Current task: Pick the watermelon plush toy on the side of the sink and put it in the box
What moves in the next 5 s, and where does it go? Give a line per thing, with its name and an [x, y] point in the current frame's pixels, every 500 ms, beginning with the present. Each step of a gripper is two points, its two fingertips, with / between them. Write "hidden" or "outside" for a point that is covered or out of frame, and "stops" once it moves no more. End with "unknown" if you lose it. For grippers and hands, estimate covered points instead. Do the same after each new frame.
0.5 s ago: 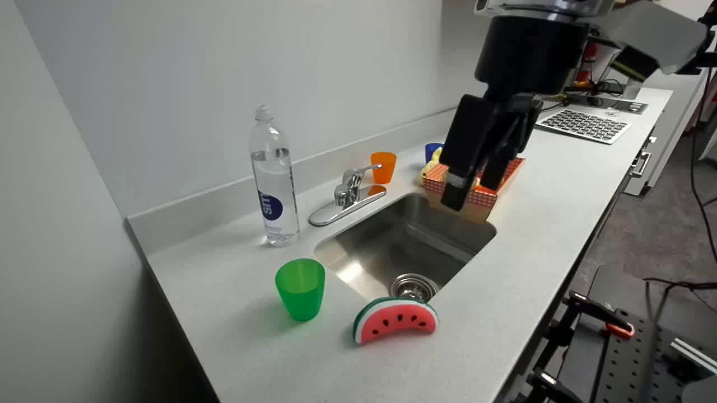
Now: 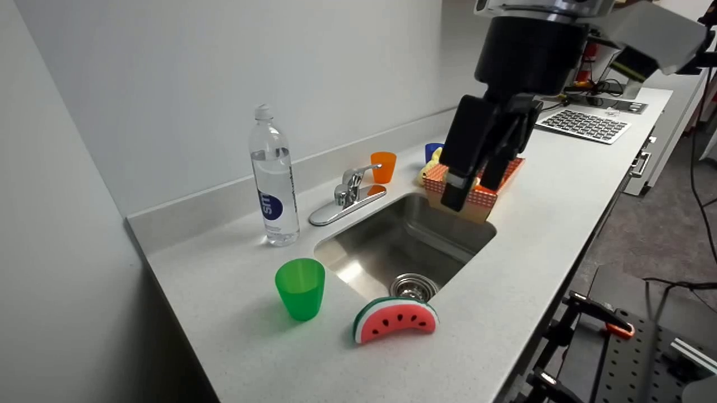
watermelon slice plush toy: [395, 319] [395, 319] [395, 319] [395, 319] [395, 319] [395, 319] [395, 319] [395, 319] [386, 311] [368, 254] [378, 182]
gripper: [487, 185]/[453, 204] [487, 186]/[454, 205] [472, 191]/[444, 213] [438, 203]/[414, 233] [425, 244]/[407, 281] [411, 263]/[399, 304] [391, 278]/[385, 323] [398, 292]/[399, 338] [394, 302]/[391, 322] [374, 253]/[372, 257] [390, 183]/[387, 186]

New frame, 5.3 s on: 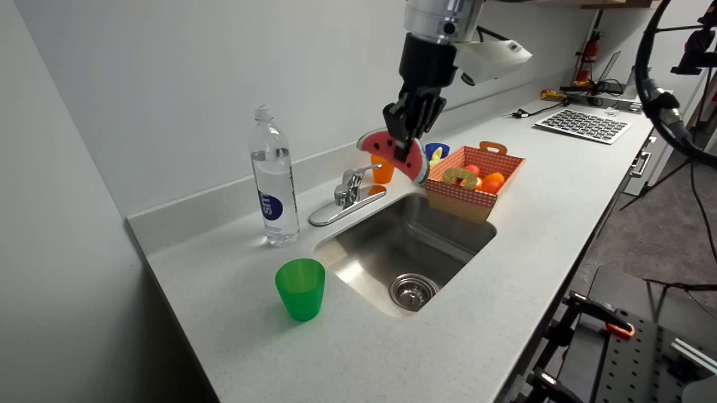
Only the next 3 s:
watermelon slice plush toy: [394, 152] [434, 129] [475, 121] [502, 125] [507, 130] [493, 133] [476, 134]
gripper: [405, 156]/[402, 157] [442, 133]/[438, 133] [482, 125]/[478, 125] [511, 128]/[507, 128] [517, 133]/[512, 133] [502, 136]/[498, 136] [481, 138]/[477, 138]

